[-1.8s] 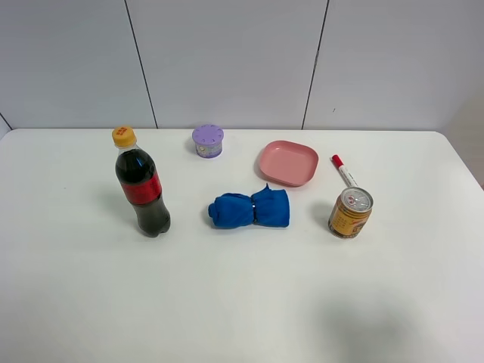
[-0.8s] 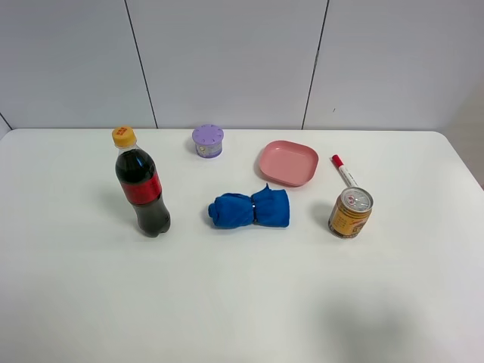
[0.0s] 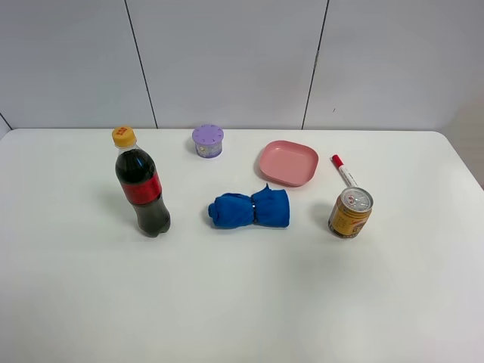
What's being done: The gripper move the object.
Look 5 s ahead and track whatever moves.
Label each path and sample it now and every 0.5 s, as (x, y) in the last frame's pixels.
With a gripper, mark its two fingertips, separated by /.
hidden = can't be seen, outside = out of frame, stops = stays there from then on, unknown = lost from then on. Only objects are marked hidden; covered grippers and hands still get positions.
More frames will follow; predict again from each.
white marker with red cap: (346, 175) (346, 175) (346, 175) (346, 175) (346, 175) (346, 175) (348, 174) (352, 173) (327, 103) (256, 87) (200, 135)
black robot gripper: outside outside (396, 118)/(456, 116) (360, 145)/(407, 141) (342, 162)/(383, 157) (334, 178)/(372, 173) (338, 182)/(365, 178) (347, 180)/(360, 178) (322, 106)/(332, 104) (248, 86)/(260, 84) (194, 133)/(205, 131)

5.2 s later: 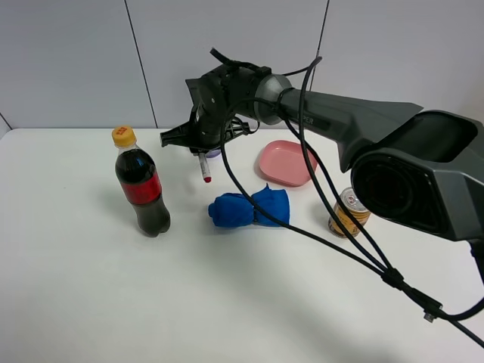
white marker with red cap: (202, 158) (205, 174) (205, 179) stops
black robot gripper: (196, 155)/(206, 154) (199, 172)/(209, 170) (192, 177)/(216, 171) (185, 166)/(233, 151) (208, 123)/(262, 104) (248, 73)/(308, 53) (287, 22)/(355, 2) outside outside outside outside

